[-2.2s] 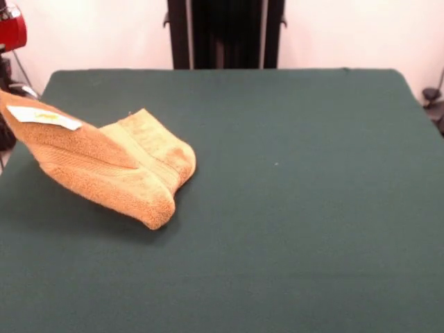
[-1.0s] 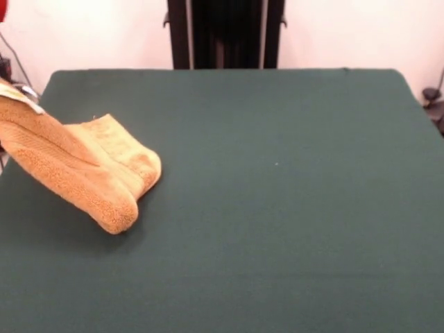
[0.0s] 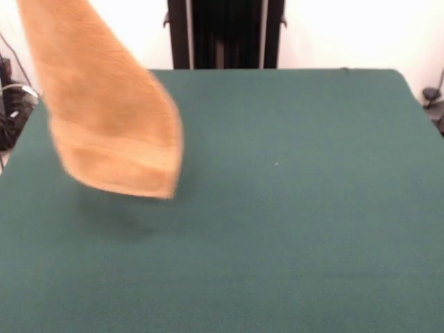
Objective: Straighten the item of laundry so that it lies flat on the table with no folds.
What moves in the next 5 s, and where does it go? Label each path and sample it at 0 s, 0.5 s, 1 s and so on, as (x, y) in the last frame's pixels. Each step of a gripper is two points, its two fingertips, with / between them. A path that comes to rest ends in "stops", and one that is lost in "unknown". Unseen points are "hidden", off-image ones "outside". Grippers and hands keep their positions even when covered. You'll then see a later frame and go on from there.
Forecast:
orange towel: (103, 95) (35, 96) (98, 116) (132, 142) (134, 163) (132, 165) (126, 160) (101, 143) (61, 125) (46, 129) (42, 134)
black two-finger gripper: outside outside outside outside (141, 74)/(158, 79) (136, 80)/(152, 85) (114, 63)/(130, 66) (58, 30)/(74, 33) outside outside outside

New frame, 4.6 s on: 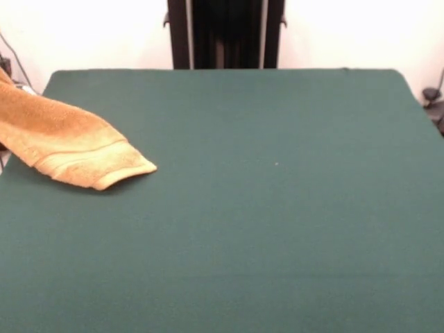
orange towel: (43, 131) (43, 134) (54, 126) (66, 120) (84, 119) (101, 112) (123, 109) (174, 109) (182, 112) (152, 117) (111, 129)
black two-finger gripper: outside outside outside outside outside outside outside outside outside (128, 9)/(134, 14) (68, 26)/(74, 33)

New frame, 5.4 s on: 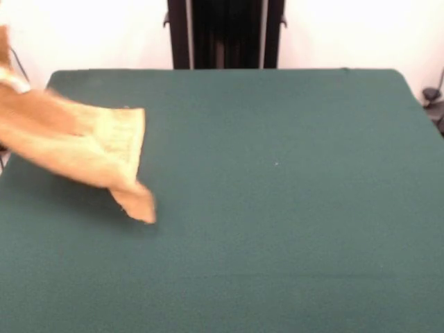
orange towel: (62, 135) (38, 172) (26, 179) (24, 175) (46, 146) (49, 115) (55, 97) (56, 119) (42, 172) (48, 194) (48, 196)
black two-finger gripper: outside outside outside outside outside outside outside outside (19, 48)/(27, 57) (55, 122)/(71, 129) (73, 159)/(89, 165)

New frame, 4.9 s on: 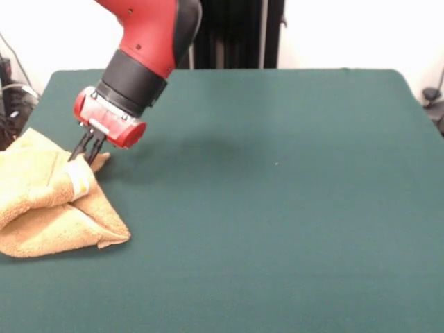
orange towel: (47, 196) (60, 189) (99, 160) (149, 128) (183, 122) (182, 143) (164, 174) (144, 186) (155, 164) (185, 128) (226, 114)
black two-finger gripper: (70, 161)/(86, 166) (105, 140)/(119, 150) (161, 88)/(174, 101) (201, 35)/(212, 49) (235, 14)/(244, 28) (236, 62)/(244, 80) (211, 124)/(219, 141) (164, 137)/(174, 154) (182, 102)/(192, 119) (235, 41)/(247, 58) outside

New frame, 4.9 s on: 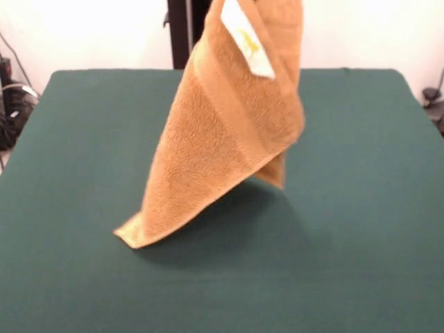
orange towel: (223, 117) (235, 104) (250, 107) (236, 114) (240, 119) (200, 147) (201, 183) (235, 210) (258, 205) (300, 184) (347, 150)
black two-finger gripper: outside outside outside outside outside (171, 10)/(203, 28) (209, 36)/(236, 57) (271, 68)/(298, 90) (298, 65)/(328, 85) (332, 36)/(362, 51) (383, 0)/(411, 2)

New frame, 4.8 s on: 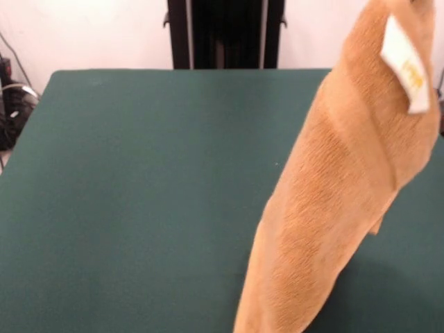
orange towel: (338, 166) (361, 126) (383, 95) (220, 79) (84, 72) (101, 107) (281, 115) (169, 122) (147, 121) (221, 130) (232, 151)

